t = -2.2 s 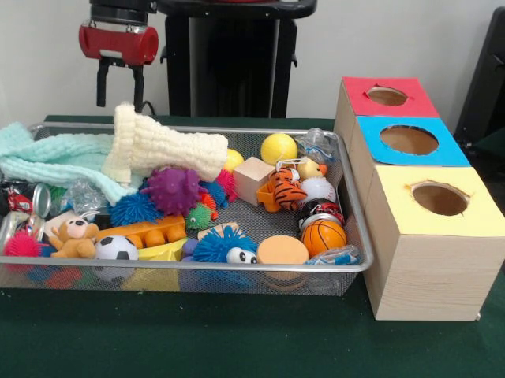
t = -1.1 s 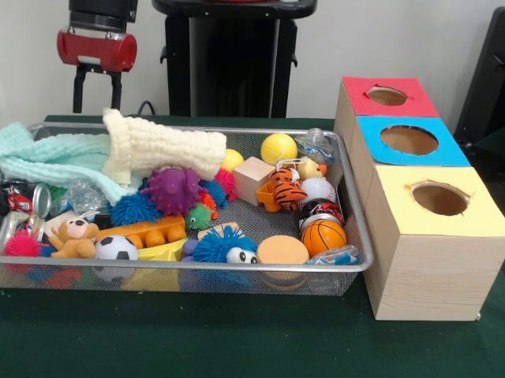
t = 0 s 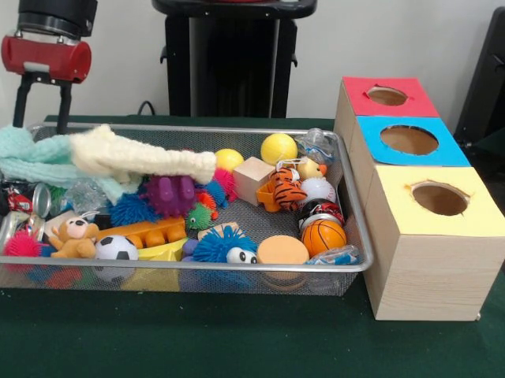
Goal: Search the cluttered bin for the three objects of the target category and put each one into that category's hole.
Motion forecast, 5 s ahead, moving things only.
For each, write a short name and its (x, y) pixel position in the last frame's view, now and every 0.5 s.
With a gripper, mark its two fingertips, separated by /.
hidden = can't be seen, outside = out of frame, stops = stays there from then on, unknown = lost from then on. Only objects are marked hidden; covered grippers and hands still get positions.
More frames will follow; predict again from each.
cream knitted cloth: (138, 157) (150, 168) (150, 168) (150, 168) (150, 169) (152, 173) (152, 179) (148, 180) (148, 179) (152, 177) (157, 175)
purple spiky toy: (170, 193) (175, 194) (175, 194) (175, 194) (175, 194) (176, 194) (177, 195) (177, 195) (177, 195) (180, 194) (184, 193)
wooden cube: (63, 228) (63, 228) (63, 228) (63, 228) (63, 228) (64, 229) (65, 232) (67, 234) (69, 233) (76, 232) (84, 230)
small tan teddy bear: (75, 240) (75, 240) (75, 240) (75, 240) (75, 240) (73, 240) (65, 239) (54, 237) (53, 236) (60, 237) (66, 238)
blue spiky ball: (134, 210) (134, 210) (134, 210) (134, 210) (134, 210) (135, 210) (137, 210) (137, 210) (137, 210) (141, 209) (146, 208)
gripper: (48, 133)/(18, 128) (26, 135)/outside (29, 137)/outside (54, 162)/(23, 159) (72, 199)/(42, 197) (82, 227)/(52, 226) (69, 241)/(39, 240) (58, 252)/(29, 252) (61, 258)/(35, 257) (79, 261)/(56, 259) (83, 262)/(61, 260)

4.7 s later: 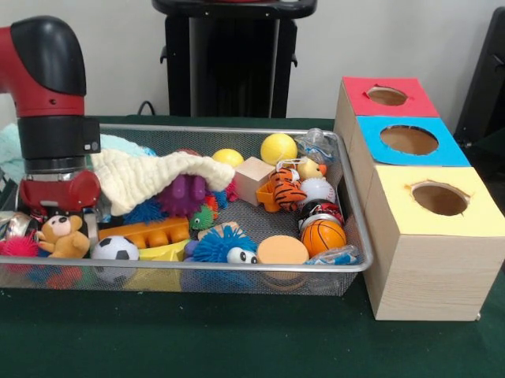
cream knitted cloth: (155, 176) (158, 174) (160, 172) (164, 168) (166, 165) (167, 165) (168, 165) (180, 161) (199, 167) (215, 174) (226, 177)
mint green cloth: (62, 156) (63, 156) (64, 156) (64, 155) (65, 154) (66, 154) (67, 154) (69, 155) (77, 154) (84, 154) (91, 155)
purple spiky toy: (182, 194) (185, 193) (187, 192) (189, 192) (190, 192) (191, 192) (193, 192) (202, 195) (218, 201) (234, 207) (241, 211)
wooden cube: (80, 231) (86, 229) (90, 228) (97, 225) (101, 223) (102, 222) (103, 221) (112, 217) (131, 212) (143, 213) (151, 213)
long orange toy brick: (145, 234) (151, 234) (154, 233) (159, 232) (163, 232) (163, 232) (164, 232) (175, 230) (189, 230) (199, 230) (205, 231)
blue spiky ball: (144, 209) (147, 208) (148, 207) (150, 205) (152, 204) (153, 204) (154, 203) (160, 198) (176, 198) (188, 199) (196, 201)
gripper: (78, 261)/(56, 259) (84, 262)/(63, 260) (87, 259)/(68, 257) (95, 252)/(80, 249) (95, 249)/(82, 244) (92, 246)/(81, 241) (93, 243)/(83, 238) (106, 234)/(96, 229) (124, 227)/(115, 221) (135, 224)/(127, 219) (141, 224)/(134, 218)

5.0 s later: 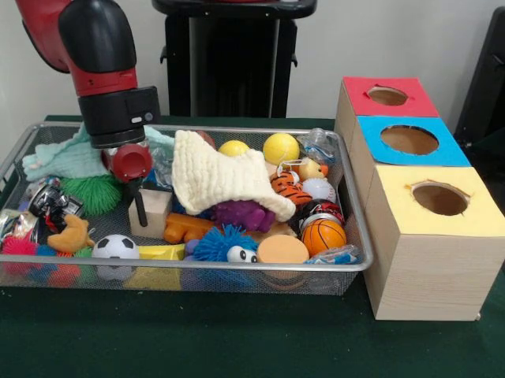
cream knitted cloth: (226, 177) (237, 182) (244, 184) (259, 172) (261, 159) (252, 159) stops
mint green cloth: (91, 155) (100, 160) (104, 162) (103, 164) stops
purple spiky toy: (241, 211) (256, 213) (268, 211) (268, 200) (260, 196) (257, 203) stops
wooden cube: (151, 213) (166, 216) (184, 218) (195, 221) stops
long orange toy brick: (205, 231) (223, 231) (246, 232) (258, 233) stops
blue spiky ball: (196, 201) hidden hidden hidden (204, 189) (200, 190) stops
gripper: (141, 224)/(134, 218) (163, 230)/(155, 224) (170, 227)/(163, 221) (236, 200)/(220, 192) (228, 153)/(212, 145) (186, 142)/(171, 134) (146, 148)/(131, 140) (132, 147)/(117, 139) (122, 147)/(109, 140) (108, 143)/(108, 143) (111, 142)/(110, 141)

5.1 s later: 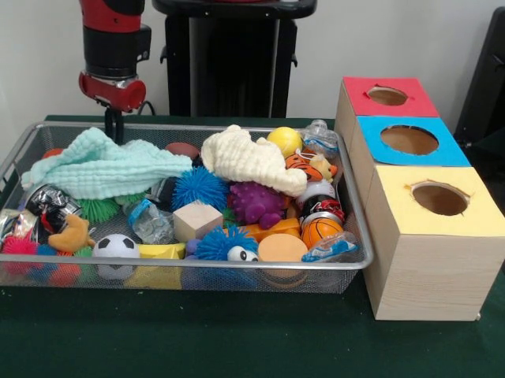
mint green cloth: (103, 167) (103, 168) (103, 169) (103, 170) (104, 176) (101, 181) (100, 184) (102, 185) (104, 187) (106, 187) (114, 189)
small tan teddy bear: (69, 235) (69, 235) (69, 235) (69, 235) (71, 235) (73, 235) (74, 235) (75, 235) (77, 235) (79, 236) (82, 236)
gripper: (112, 144)/(107, 141) (104, 151)/(84, 144) (101, 157)/(80, 152) (102, 161)/(80, 157) (91, 173)/(66, 170) (82, 186)/(56, 183) (88, 201)/(62, 198) (95, 204)/(69, 201) (85, 205)/(85, 205) (88, 203)/(88, 203) (107, 207)/(107, 207)

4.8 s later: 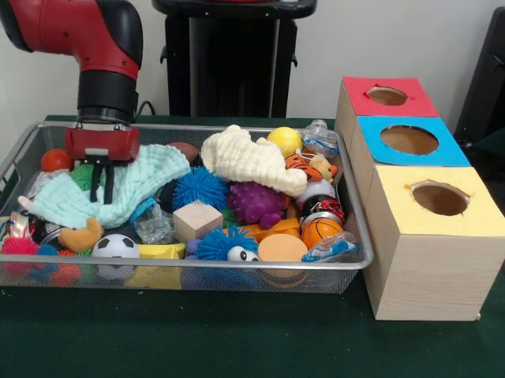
mint green cloth: (110, 187) (119, 190) (121, 193) (118, 194) (119, 191) (121, 187) stops
gripper: (98, 206)/(98, 206) (123, 210)/(123, 210) (144, 218)/(144, 218) (169, 219)/(156, 221) (191, 208)/(164, 213) (181, 181)/(154, 184) (135, 162)/(108, 162) (107, 156)/(82, 156) (90, 158)/(66, 157) (81, 165)/(60, 164) (77, 181)/(59, 180)

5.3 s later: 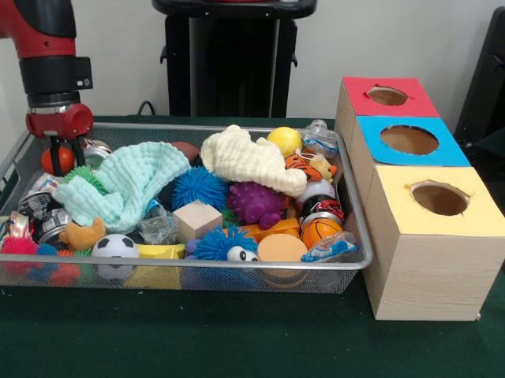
colorful crumpled wrapper: (47, 187) (46, 186) (46, 186) (46, 187) (45, 188) (44, 187) (45, 184) (46, 183) (55, 171) (68, 152) (80, 131)
gripper: (78, 181)/(60, 180) (68, 178)/(50, 177) (50, 173)/(34, 171) (51, 181)/(36, 179) (53, 193)/(37, 191) (49, 201)/(32, 200) (38, 207)/(37, 207) (38, 207)/(38, 207) (40, 195)/(40, 195) (55, 167)/(55, 167) (66, 138)/(66, 138)

